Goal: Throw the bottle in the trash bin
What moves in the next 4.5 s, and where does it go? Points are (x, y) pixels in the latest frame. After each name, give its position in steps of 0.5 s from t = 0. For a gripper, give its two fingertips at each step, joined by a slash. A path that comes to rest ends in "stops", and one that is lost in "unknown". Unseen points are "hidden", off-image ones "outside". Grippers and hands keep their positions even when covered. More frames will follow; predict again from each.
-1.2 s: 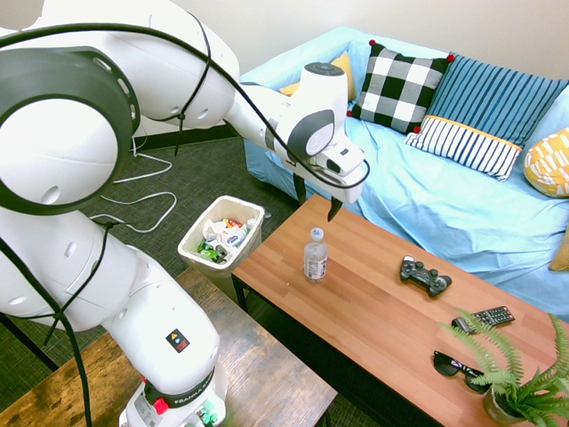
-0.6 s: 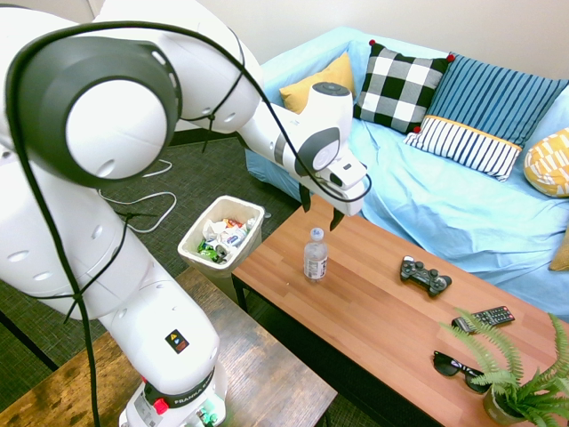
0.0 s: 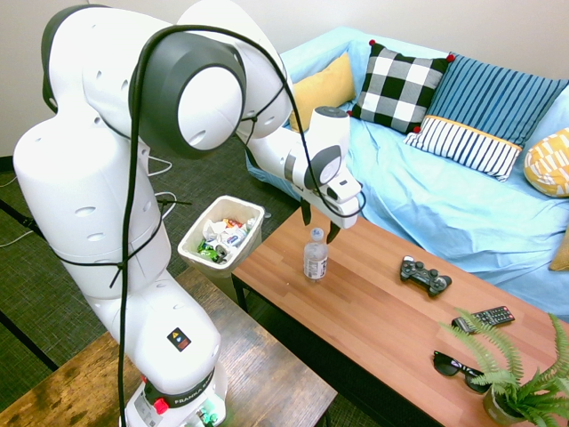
clear plastic water bottle: (316, 257) (316, 257) (316, 257) (318, 259) (311, 227) (271, 192) (247, 191) (237, 203) (224, 212) (216, 212)
gripper: (331, 242)/(311, 225) (330, 248)/(311, 231) (330, 250)/(311, 233) (328, 250)/(316, 238) (321, 223)/(313, 217) (260, 160)/(252, 158) (228, 178)/(221, 176) (229, 194)/(223, 192) (227, 199)/(220, 197) (227, 197)/(213, 194)

